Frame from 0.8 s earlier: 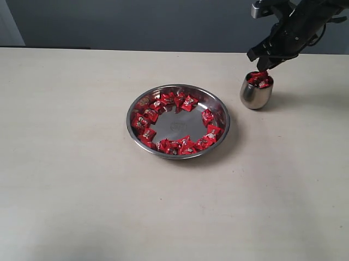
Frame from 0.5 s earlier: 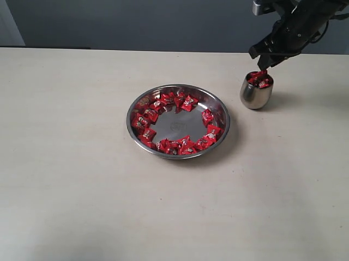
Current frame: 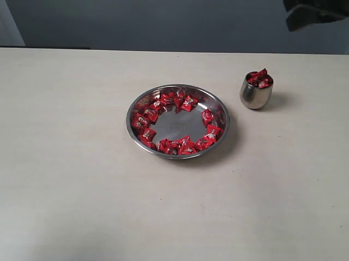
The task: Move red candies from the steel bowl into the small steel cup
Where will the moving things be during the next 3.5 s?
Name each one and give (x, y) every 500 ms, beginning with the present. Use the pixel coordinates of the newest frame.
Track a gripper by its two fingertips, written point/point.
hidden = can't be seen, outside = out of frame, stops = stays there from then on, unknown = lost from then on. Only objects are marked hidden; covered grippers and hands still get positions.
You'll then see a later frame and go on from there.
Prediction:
robot's right gripper: (287, 18)/(287, 18) (347, 87)/(348, 87) outside outside outside stops

